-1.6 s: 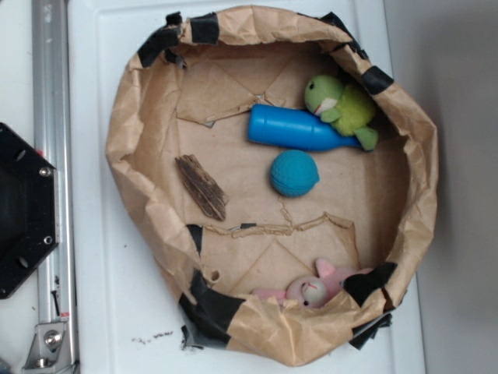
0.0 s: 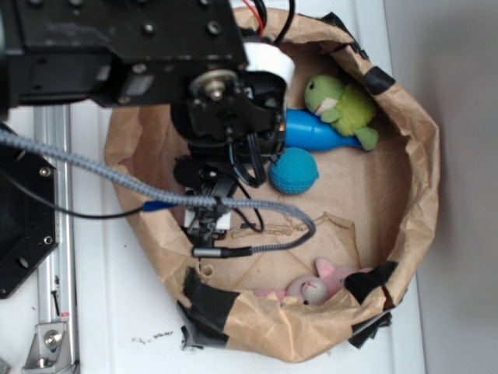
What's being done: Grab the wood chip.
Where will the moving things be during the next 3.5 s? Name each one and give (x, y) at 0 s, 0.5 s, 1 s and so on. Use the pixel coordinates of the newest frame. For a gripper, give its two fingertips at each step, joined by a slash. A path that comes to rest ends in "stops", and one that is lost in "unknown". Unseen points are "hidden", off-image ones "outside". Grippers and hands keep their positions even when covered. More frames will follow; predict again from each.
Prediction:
brown wood chip: hidden hidden (202, 185) hidden hidden hidden hidden (236, 184)
black robot gripper: (226, 134)/(212, 195) (228, 131)/(214, 192) (232, 117)/(216, 178) (240, 127)/(217, 183) (247, 138)/(218, 188) (251, 147)/(223, 190) (251, 155)/(232, 191) (251, 164)/(241, 192)

